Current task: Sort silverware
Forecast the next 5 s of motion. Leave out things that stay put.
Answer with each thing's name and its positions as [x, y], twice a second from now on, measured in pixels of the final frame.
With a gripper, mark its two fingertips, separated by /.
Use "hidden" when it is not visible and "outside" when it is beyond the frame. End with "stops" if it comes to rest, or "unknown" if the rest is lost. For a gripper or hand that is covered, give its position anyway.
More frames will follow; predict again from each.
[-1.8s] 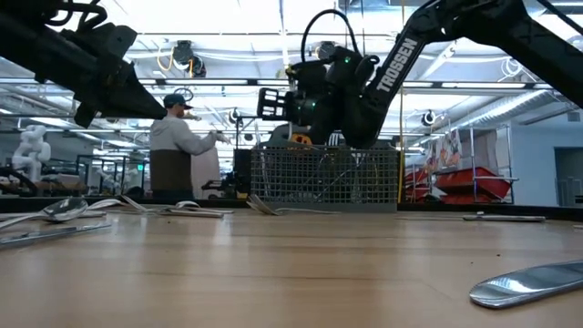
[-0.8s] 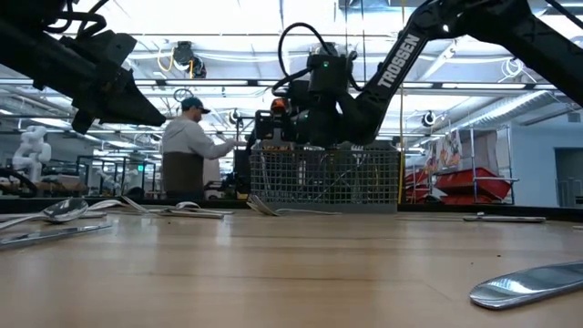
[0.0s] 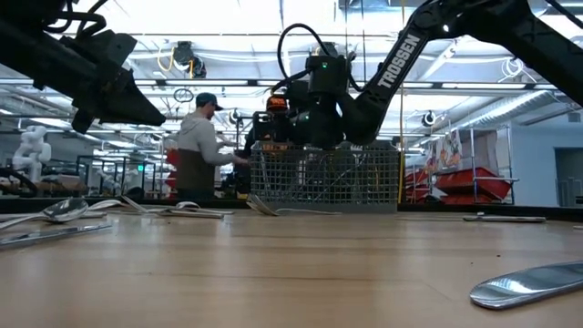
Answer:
silver fork: [187, 208] [187, 208] [187, 208] [187, 208] [187, 208] [187, 208] [204, 184] [232, 145] [271, 50] [295, 98] [297, 111]
robot's left gripper: [163, 121]/[165, 118] [174, 100]/[176, 97] [176, 116]/[180, 113] [184, 189]/[194, 186] [175, 184]/[187, 182] [176, 209]/[189, 208] [180, 216]/[181, 216] [241, 143]/[242, 142] [274, 45]/[274, 45] [297, 86]/[298, 86] [299, 98]/[300, 98]
robot's right gripper: [282, 137]/[293, 137] [294, 44]/[308, 41] outside outside outside outside outside outside stops

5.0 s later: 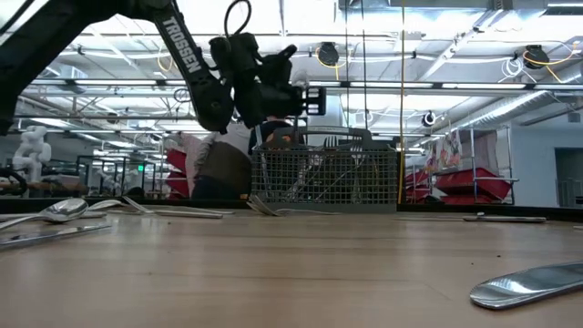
silver fork: [297, 111] [297, 128] [298, 140] [302, 167] stops
robot's left gripper: [299, 98]/[300, 98] [298, 114]/[298, 114] [299, 126]/[302, 126] [300, 128]/[306, 128] [292, 52]/[297, 52] [158, 86]/[161, 86] [112, 123]/[120, 117] [40, 174]/[55, 169] outside [33, 182]/[45, 182] [38, 182]/[75, 180]

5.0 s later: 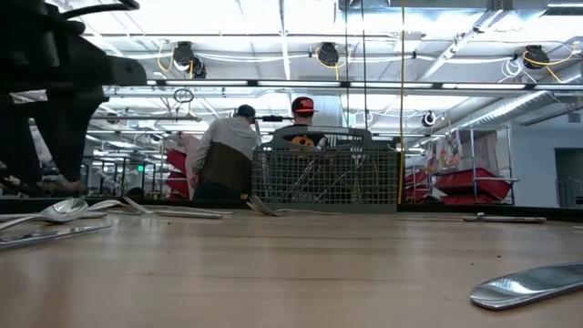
silver spoon: [36, 216] [53, 205] [69, 194] [86, 183] [179, 124] [272, 65] [304, 56] [297, 82] [294, 105] [296, 123] [298, 144]
robot's left gripper: [38, 182]/[75, 180] [30, 210]/[69, 211] [47, 243]/[59, 244] [126, 177]/[128, 177] [226, 26]/[228, 25] [270, 58]/[271, 57] [319, 18]/[320, 18] [293, 72]/[294, 71] [300, 93]/[301, 92] [301, 109]/[302, 108] [303, 120]/[303, 120]

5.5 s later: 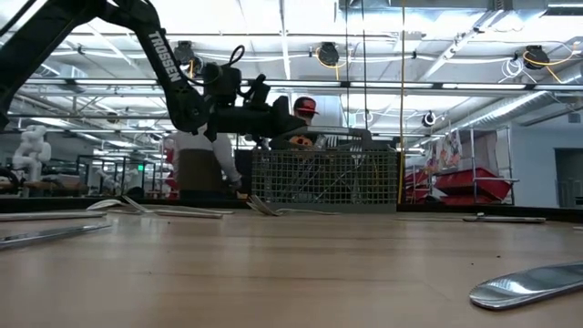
silver spoon: [581, 227] [581, 227] [581, 227] [581, 227] [581, 227] [581, 227] [581, 227] [581, 227] [578, 230] [574, 190] [463, 90]
robot's left gripper: [303, 126]/[306, 124] [294, 65]/[297, 61] [234, 4]/outside outside [208, 2]/outside outside outside outside outside outside outside
robot's right gripper: outside outside outside [422, 6]/[420, 16] [529, 151]/[537, 158] outside outside outside outside outside [444, 93]/[444, 93]

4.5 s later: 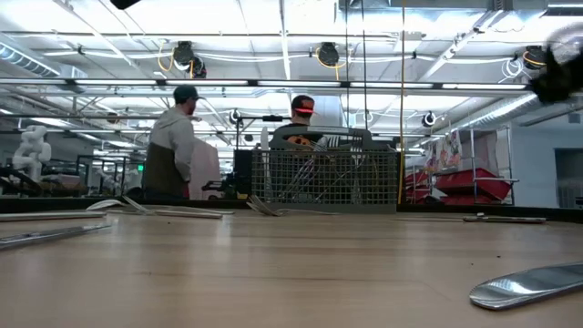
silver spoon: [574, 190] [463, 90] [388, 84] [333, 97] [322, 107] [323, 107] [320, 116] [314, 133] [309, 151] [307, 158] [306, 160]
robot's left gripper: outside outside outside outside outside outside [213, 14]/[218, 10] [214, 15]/[220, 12] [216, 21]/[221, 18] stops
robot's right gripper: outside [444, 93]/[444, 93] [374, 81]/[374, 81] [341, 95]/[341, 95] [337, 102]/[337, 102] [329, 97]/[329, 97] [331, 106]/[331, 106] [317, 112]/[317, 112] [326, 134]/[326, 134] [321, 144]/[321, 144] [321, 145]/[306, 135]

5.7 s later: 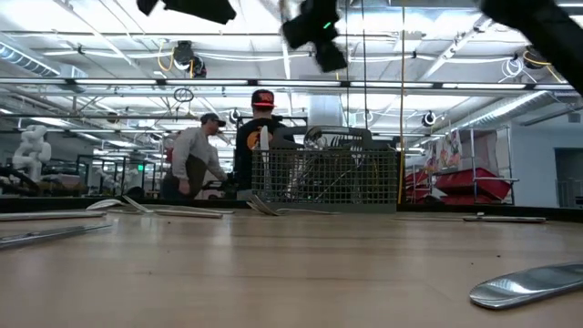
silver table knife: [474, 219] [474, 219] [474, 219] [474, 219] [474, 219] [474, 219] [469, 219] [448, 220] [427, 220] [421, 220] [416, 220]
robot's left gripper: [229, 22]/[235, 17] [292, 49]/[297, 39] [340, 63]/[344, 52] [337, 85]/[341, 75] [341, 79]/[345, 68] [341, 79]/[345, 67] [342, 77]/[346, 65] [345, 74]/[349, 61] [326, 119]/[332, 114] [335, 175]/[340, 175] [340, 167]/[344, 168]
robot's right gripper: [329, 71]/[323, 55] [405, 5]/[415, 3] [451, 56]/[460, 56] [496, 174]/[506, 164] [511, 170]/[513, 170] [506, 189]/[506, 189] [488, 213]/[488, 213] [452, 217]/[452, 217] [445, 218]/[445, 218] [437, 218]/[437, 218] [431, 217]/[431, 217]

